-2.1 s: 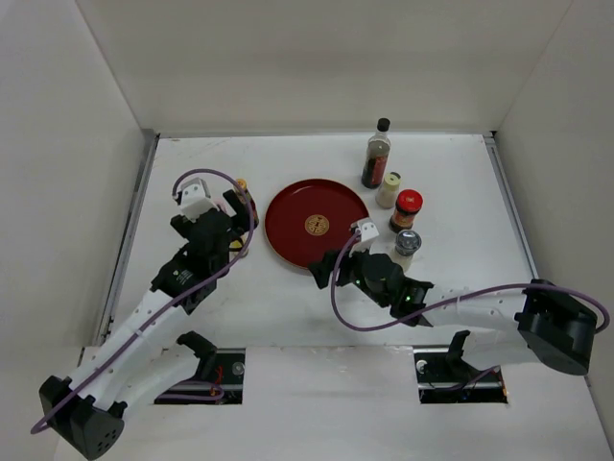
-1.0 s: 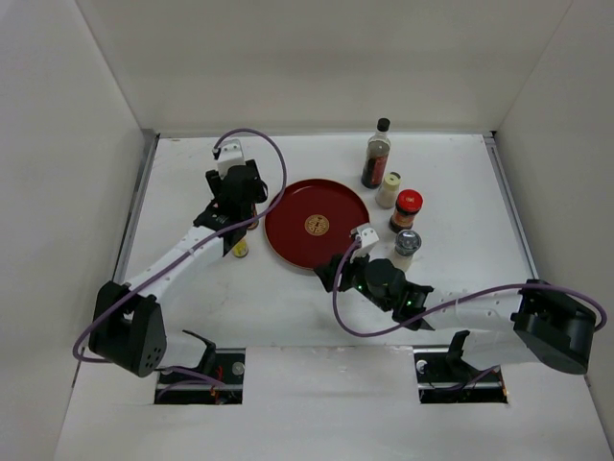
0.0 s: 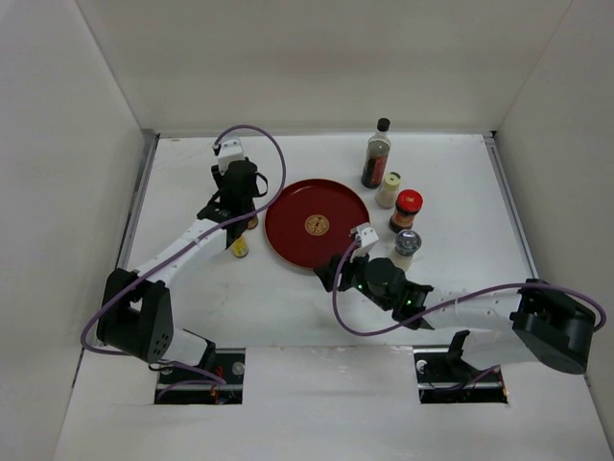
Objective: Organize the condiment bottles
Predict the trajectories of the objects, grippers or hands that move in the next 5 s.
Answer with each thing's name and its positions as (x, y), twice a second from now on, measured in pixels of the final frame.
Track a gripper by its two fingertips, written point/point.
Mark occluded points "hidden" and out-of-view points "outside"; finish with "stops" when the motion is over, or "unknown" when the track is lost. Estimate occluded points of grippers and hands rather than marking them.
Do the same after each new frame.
red sauce bottle with yellow cap: (247, 204) (256, 189) (288, 183) (297, 184) stops
small yellow-label bottle: (237, 239) (237, 239) (237, 239) (237, 239) (237, 239) (237, 239) (238, 238) (245, 232) (274, 206) (284, 204) (284, 204)
robot's left gripper: (232, 182)/(244, 179) (241, 166)/(254, 164) (279, 157)/(291, 155) (290, 160)/(302, 160) (274, 156)/(304, 153) (215, 212)/(234, 206) (221, 227)/(239, 222) (230, 224)/(241, 221) (268, 192)/(278, 190) (279, 188)/(290, 187) (269, 189)/(294, 187)
robot's right gripper: (314, 267)/(330, 259) (317, 264)/(334, 256) (324, 256)/(341, 250) stops

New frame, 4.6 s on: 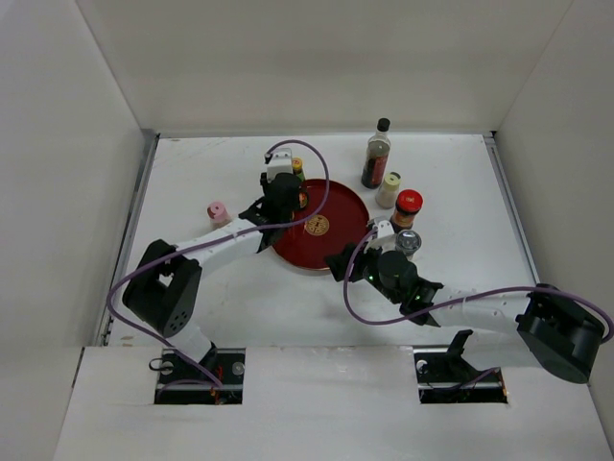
pink-capped shaker: (219, 217) (219, 217) hidden hidden (235, 226) hidden hidden (287, 238) stops
robot's left gripper: (280, 191)/(290, 190) (255, 188)/(284, 183) (204, 208)/(231, 194) (204, 214)/(222, 204) (219, 217)/(235, 210) (272, 222)/(289, 220) (272, 227)/(299, 225) (248, 215)/(280, 207) (227, 238)/(255, 227) stops
robot's right gripper: (325, 256)/(342, 251) (325, 256)/(342, 251) (324, 259)/(342, 253) (323, 259)/(342, 254) (323, 259)/(342, 254) (323, 260)/(342, 254) (331, 255)/(335, 254) (343, 228)/(348, 227) (394, 170)/(425, 178) (396, 199)/(428, 203) (395, 203)/(419, 207)

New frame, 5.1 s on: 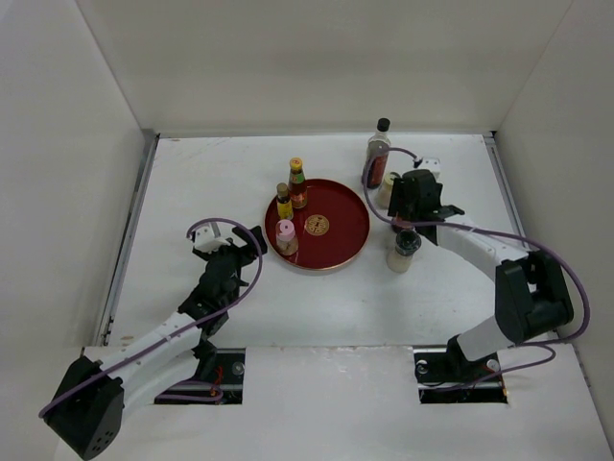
red-lidded jar: (406, 210) (369, 192) (327, 190) stops
cream-capped shaker: (389, 190) hidden (389, 190) (389, 190) (389, 190) (389, 190) (376, 192) (324, 214) (307, 219) stops
robot's right gripper: (395, 205)/(419, 208) (357, 184)/(382, 182) (316, 184)/(338, 180) (312, 170)/(341, 166) (373, 160)/(400, 163) (381, 178)/(404, 181) (382, 183)/(399, 184) (319, 206)/(335, 203) (300, 211)/(316, 207) (301, 208)/(329, 201) (385, 211)/(419, 215)

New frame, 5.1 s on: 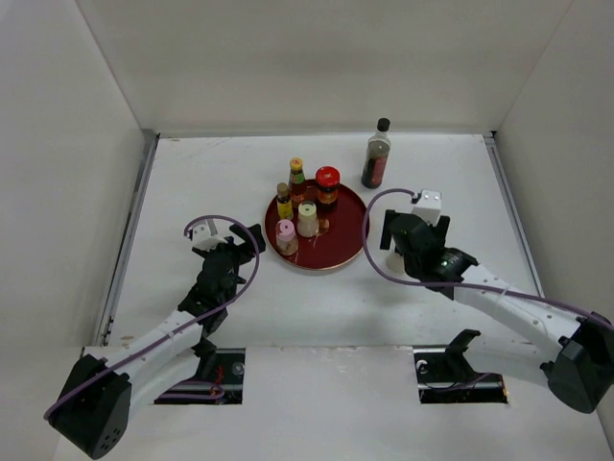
salt grinder with grey top: (404, 251) (404, 251) (386, 226) (349, 219) (336, 216) stops
tall dark bottle with black cap: (376, 155) (376, 155) (376, 155) (376, 155) (376, 155) (376, 155) (376, 155) (380, 155) (373, 173) (356, 184) (356, 186)
robot's right gripper: (391, 230)/(425, 234) (395, 236)/(420, 239) (379, 208)/(404, 210) (328, 203)/(349, 200) (326, 194)/(358, 192) (380, 120)/(410, 125) (370, 127)/(396, 128) (381, 126)/(391, 126) (370, 134)/(381, 134) (349, 157)/(361, 156) (344, 161)/(377, 158)

